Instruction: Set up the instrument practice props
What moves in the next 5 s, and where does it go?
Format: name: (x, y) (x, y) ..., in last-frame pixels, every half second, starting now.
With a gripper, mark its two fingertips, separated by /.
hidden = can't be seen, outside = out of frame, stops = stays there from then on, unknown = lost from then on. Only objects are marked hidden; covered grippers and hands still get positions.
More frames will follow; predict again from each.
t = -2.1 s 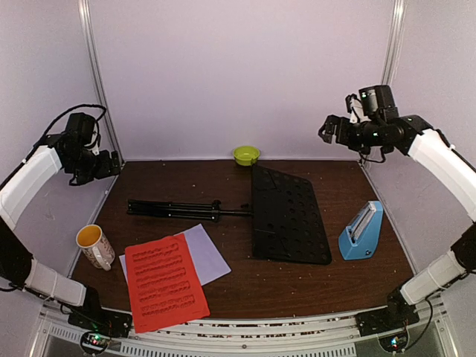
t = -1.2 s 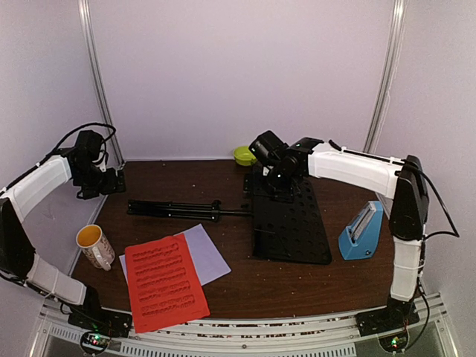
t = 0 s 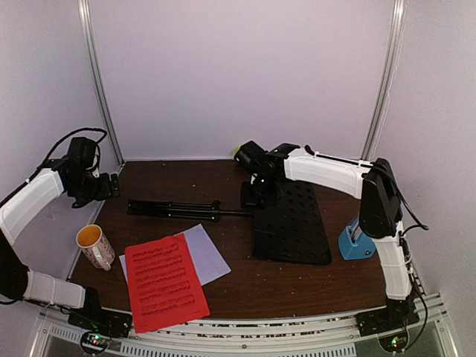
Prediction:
black music stand: (260, 215) (265, 210) (272, 183) (280, 132) (283, 85) (279, 61) (279, 61) (268, 68) (267, 69) (269, 68) (271, 69)
robot's left gripper: (93, 198)/(119, 191) (83, 192)/(111, 186) (81, 183)/(109, 176) (88, 174)/(115, 167) (105, 169)/(129, 164) (129, 160)/(151, 160) (179, 167)/(199, 178) (219, 167)/(236, 181) (234, 161)/(247, 170) (243, 161)/(245, 163) (240, 162)/(242, 164)
robot's right gripper: (251, 208)/(252, 208) (260, 202)/(260, 202) (264, 176)/(264, 176) (273, 134)/(273, 134) (269, 106)/(269, 106) (264, 77)/(264, 77) (264, 84)/(264, 84) (258, 100)/(258, 100) stops

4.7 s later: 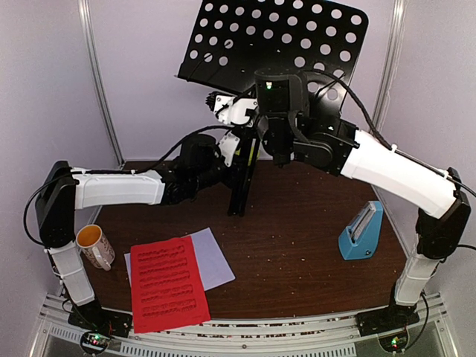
black music stand: (269, 67) (272, 70) (272, 71) (265, 70) (263, 71) (265, 72) (264, 73) (260, 72) (253, 70) (251, 71) (261, 76)
robot's left gripper: (241, 160)/(244, 162) (241, 164)/(244, 166) (246, 168)/(248, 170) (241, 166)/(243, 168) (240, 166)/(242, 168) (240, 167)/(243, 169) (240, 167)/(242, 169) (239, 167)/(241, 169) (235, 166)/(237, 168) stops
robot's right gripper: (260, 97)/(260, 97) (255, 101)/(255, 98) (253, 115)/(265, 82) (247, 135)/(272, 90) (270, 189)/(304, 157) (280, 210)/(307, 197) (251, 177)/(267, 170) (246, 158)/(254, 153) (246, 155)/(249, 153) (246, 154)/(248, 153) (250, 157)/(253, 156)

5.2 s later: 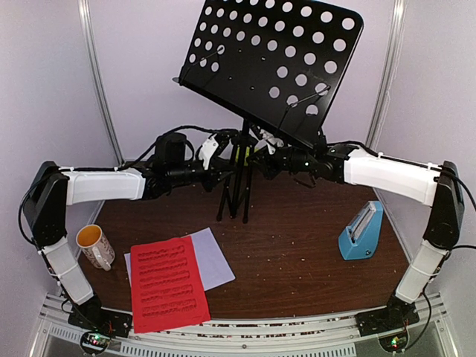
black music stand: (265, 79) (263, 74) (262, 73) (262, 72) (263, 71) (265, 71) (268, 71) (268, 71) (270, 71) (267, 68) (266, 69)
robot's left gripper: (232, 167)/(234, 169) (237, 167)/(238, 170) (225, 166)/(232, 174) (216, 186)/(225, 196) (236, 191)/(243, 200) (239, 198)/(241, 200) (239, 199)/(240, 201) (239, 199)/(240, 201) (238, 198)/(240, 200) (237, 196)/(239, 198) (234, 198)/(235, 200)
robot's right gripper: (252, 157)/(254, 156) (258, 158)/(260, 156) (258, 157)/(260, 155) (258, 157)/(261, 155) (259, 157)/(261, 155) (260, 157)/(263, 155) (258, 173)/(274, 161) (259, 214)/(271, 201) (257, 204)/(265, 195) (259, 198)/(262, 195) (260, 200)/(263, 197)

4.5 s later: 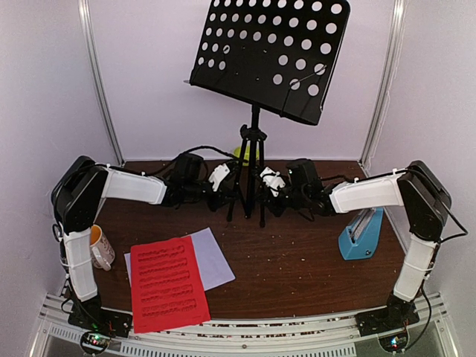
black music stand: (266, 68) (266, 70) (266, 71) (258, 68) (250, 65) (252, 66) (256, 71) (256, 73) (251, 70) (249, 69) (248, 68)
robot's left gripper: (237, 196)/(238, 198) (233, 199)/(235, 201) (230, 207)/(231, 209) (229, 206)/(231, 208) (227, 193)/(229, 195) (225, 197)/(226, 199) (217, 202)/(218, 205) stops
robot's right gripper: (259, 198)/(262, 194) (261, 201)/(264, 197) (272, 211)/(274, 208) (274, 206)/(277, 204) (269, 192)/(272, 190) (271, 199)/(273, 196) (272, 207)/(275, 205) (272, 210)/(274, 208) (265, 208)/(271, 203) (264, 211)/(270, 205) (267, 208)/(270, 206)

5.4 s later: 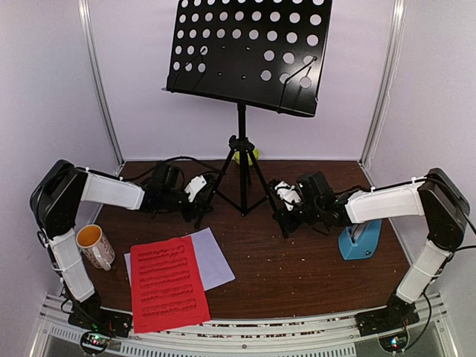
red sheet music: (167, 284) (167, 284) (167, 284) (167, 284) (167, 284) (167, 284) (167, 284) (175, 283) (195, 276) (199, 272) (202, 270)
lavender paper sheet: (179, 268) (179, 268) (179, 268) (179, 268) (179, 268) (179, 268) (179, 268) (189, 267) (211, 263) (214, 259) (217, 258)
robot's left gripper: (209, 207)/(210, 209) (209, 205)/(211, 207) (214, 203)/(216, 204) (213, 207)/(218, 211) (183, 182)/(206, 193) (156, 219)/(181, 223) (143, 256)/(168, 256) (153, 263)/(176, 258) (180, 249)/(202, 242) (184, 249)/(205, 241) (186, 247)/(207, 240)
robot's right gripper: (276, 216)/(278, 214) (276, 214)/(278, 212) (279, 207)/(281, 205) (289, 218)/(301, 211) (290, 194)/(312, 184) (264, 217)/(285, 209) (228, 254)/(248, 249) (215, 278)/(234, 278) (227, 268)/(246, 271) (216, 253)/(233, 260) (224, 247)/(237, 253)

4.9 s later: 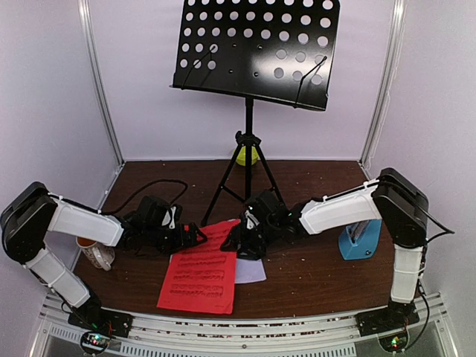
red sheet music: (202, 269) (202, 274) (202, 273) (203, 272) (204, 269) (205, 268) (212, 268) (222, 262) (234, 250) (234, 256) (227, 216)
robot's left gripper: (186, 247)/(207, 240) (186, 248)/(206, 241) (186, 248)/(206, 240) (188, 246)/(209, 239) (189, 246)/(209, 239) (191, 245)/(211, 238) (180, 240)/(201, 236) (160, 222)/(178, 222) (174, 197)/(183, 215) (195, 211)/(197, 234) (201, 205)/(201, 205)
robot's right gripper: (222, 248)/(235, 255) (225, 246)/(237, 253) (227, 251)/(240, 257) (225, 242)/(237, 251) (232, 243)/(243, 250) (231, 239)/(236, 244) (238, 239)/(238, 239) (237, 227)/(237, 227) (230, 222)/(230, 222) (230, 232)/(230, 232) (233, 223)/(241, 207)

